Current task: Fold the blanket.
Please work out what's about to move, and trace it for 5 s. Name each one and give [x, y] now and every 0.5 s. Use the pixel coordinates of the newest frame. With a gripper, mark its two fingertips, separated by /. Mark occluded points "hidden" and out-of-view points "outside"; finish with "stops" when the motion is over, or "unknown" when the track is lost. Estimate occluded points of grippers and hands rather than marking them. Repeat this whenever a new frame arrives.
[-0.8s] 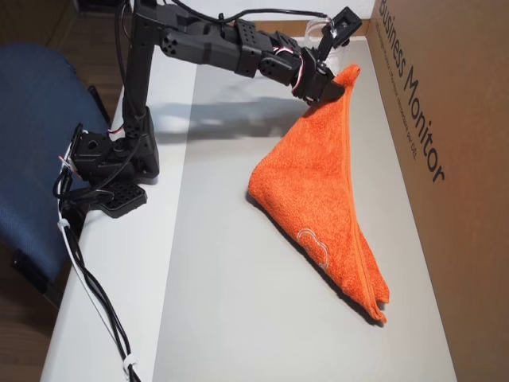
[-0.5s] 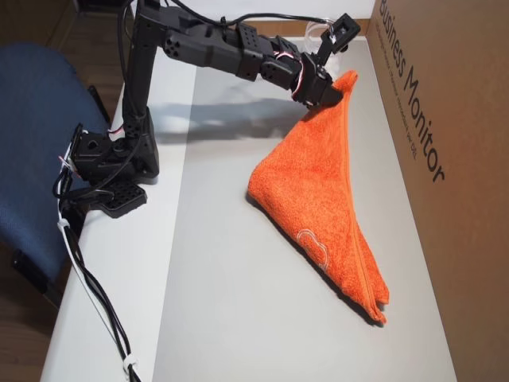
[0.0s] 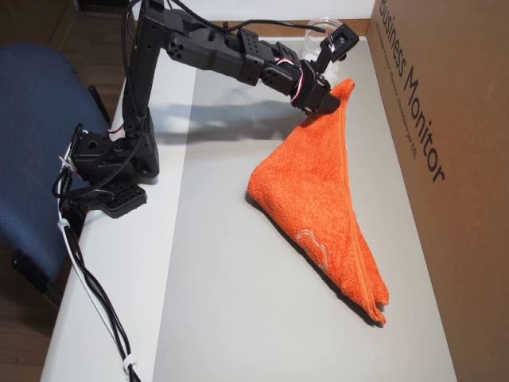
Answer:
black robot gripper: [340, 104]/[336, 107] [331, 114]/[328, 116] [335, 112]/[328, 115] [338, 110]/[327, 114] [337, 105]/[326, 110] [329, 98]/[322, 101] [321, 90]/[319, 92] [321, 80]/[319, 82] [320, 70]/[318, 72] [320, 76]/[318, 78] [315, 92]/[314, 95]

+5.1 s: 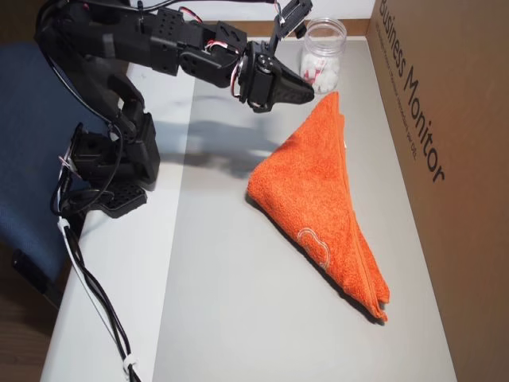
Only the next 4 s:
black robot gripper: [314, 95]/[313, 99] [286, 123]/[285, 127] [258, 136]/[256, 139] [241, 154]/[239, 157] [225, 172]/[223, 174] [219, 177]/[217, 180] [213, 183]/[210, 185] [207, 186]/[205, 188] [204, 188]/[201, 189]

